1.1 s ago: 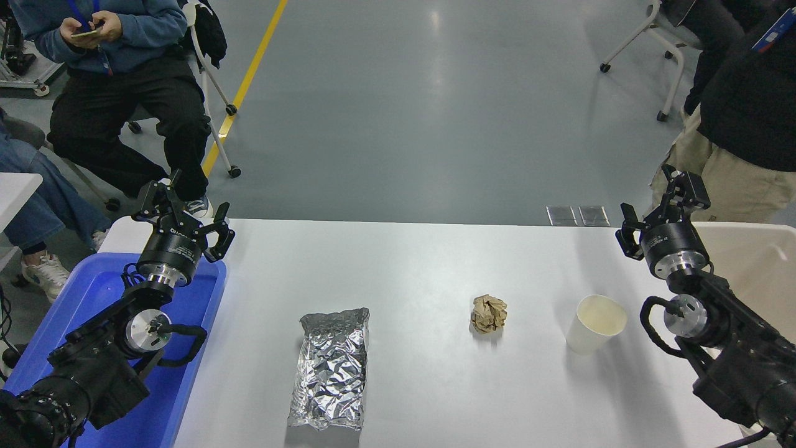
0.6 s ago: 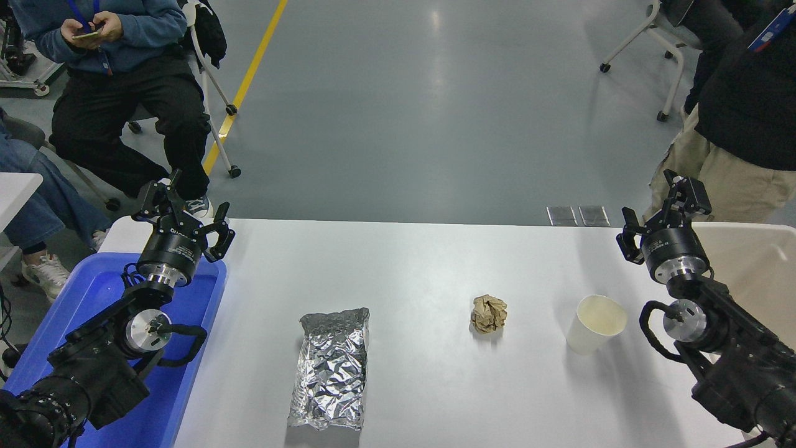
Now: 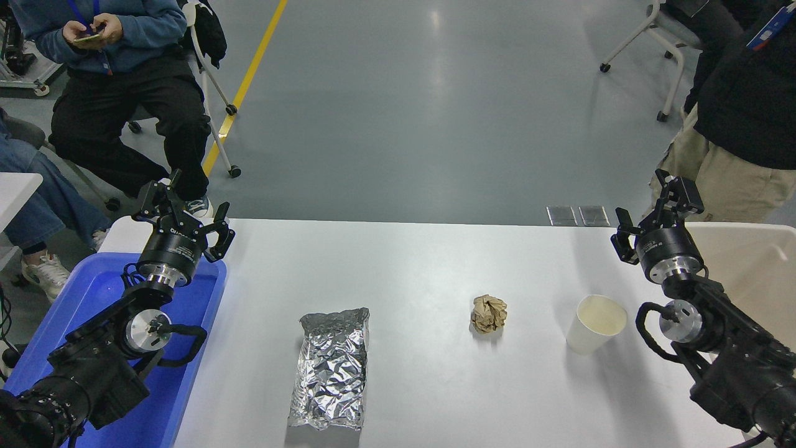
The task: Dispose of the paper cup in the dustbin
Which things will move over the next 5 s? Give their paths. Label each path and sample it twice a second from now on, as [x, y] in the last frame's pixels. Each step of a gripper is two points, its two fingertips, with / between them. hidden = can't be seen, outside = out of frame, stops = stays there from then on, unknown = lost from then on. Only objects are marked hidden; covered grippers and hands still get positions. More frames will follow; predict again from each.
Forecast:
white paper cup: [596, 324] [596, 324] [596, 324] [596, 324] [596, 324] [596, 324] [596, 324] [595, 322] [596, 310] [622, 265] [658, 219]
right gripper: [619, 210]/[659, 172] [597, 201]/[631, 155] [590, 188]/[592, 143] [594, 198]/[577, 173] [599, 237]/[593, 231] [610, 302]/[603, 294] [611, 321]/[603, 311] [608, 322]/[601, 312] [619, 310]/[610, 301] [646, 261]/[637, 254] [684, 215]/[675, 209]

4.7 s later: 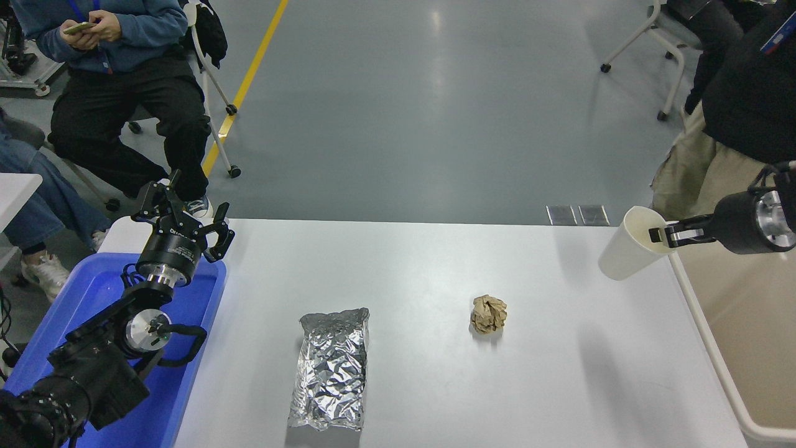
white paper cup: [634, 243] [674, 202] [759, 191] hidden hidden hidden hidden hidden [744, 397] hidden hidden
right gripper: [659, 240]/[650, 233] [701, 198]/[691, 192] [793, 193]/[789, 187] outside outside outside outside outside outside outside [738, 215]/[795, 189]

